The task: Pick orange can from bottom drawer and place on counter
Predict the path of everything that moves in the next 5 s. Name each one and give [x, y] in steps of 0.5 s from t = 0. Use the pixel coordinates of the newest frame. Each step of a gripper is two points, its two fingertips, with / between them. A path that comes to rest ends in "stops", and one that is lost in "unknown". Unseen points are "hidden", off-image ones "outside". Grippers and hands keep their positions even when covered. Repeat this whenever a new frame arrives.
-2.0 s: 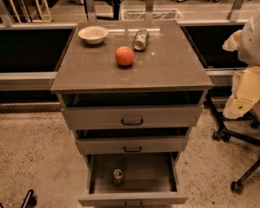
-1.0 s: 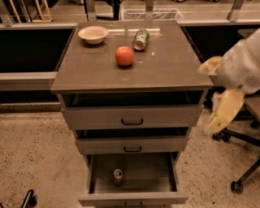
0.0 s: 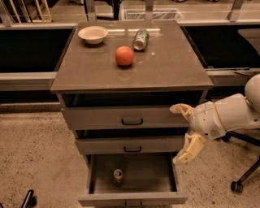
robot gripper: [170, 109]/[174, 162] [163, 119]/[161, 171] [149, 141]/[144, 192] [146, 138]/[140, 186] [143, 136]/[137, 179] [141, 143]/[132, 184] [139, 151]/[128, 189] [135, 157]/[126, 194] [129, 166]/[122, 204] [129, 165]/[122, 202] [127, 161]/[121, 199]

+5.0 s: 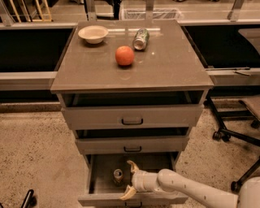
orange can: [118, 177] [118, 177] [118, 177] [118, 177] [118, 177] [118, 176] [117, 174] [121, 173] [134, 164] [136, 165] [138, 167]
robot gripper: [127, 161]/[121, 199] [127, 158]/[118, 191] [124, 159]/[117, 186] [122, 162]/[116, 185] [119, 165]/[115, 184] [117, 166]/[114, 182] [115, 165]/[113, 179] [118, 164]/[116, 177] [130, 154]/[129, 169] [133, 156]/[133, 172] [135, 158]/[136, 175]

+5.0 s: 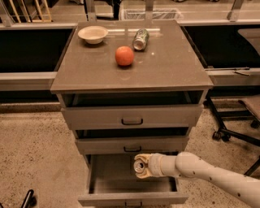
orange can: [138, 167] [140, 157] [145, 151] [145, 151] [148, 142] [150, 134] [149, 136] [150, 140] [149, 143] [148, 140] [145, 124]
robot gripper: [135, 158]/[136, 175] [138, 148]/[137, 164] [142, 142]/[140, 158] [142, 141]/[140, 157] [144, 133]/[143, 149] [146, 126]/[145, 141] [145, 127]/[144, 143] [145, 130]/[146, 148] [143, 131]/[146, 150] [142, 127]/[144, 147] [139, 111]/[141, 131]

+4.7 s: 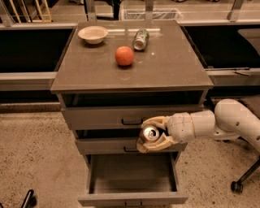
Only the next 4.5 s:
orange can: [147, 139] [144, 116] [140, 94] [146, 74] [152, 54] [163, 47] [172, 54] [175, 61] stops
robot gripper: [142, 126]/[143, 146] [137, 103]/[140, 124] [132, 80]/[136, 102] [141, 57]/[141, 80] [150, 34]/[146, 57] [160, 29]/[154, 46] [171, 36]/[164, 50] [172, 45]/[166, 57] [182, 45]/[171, 66] [190, 44]/[176, 73]

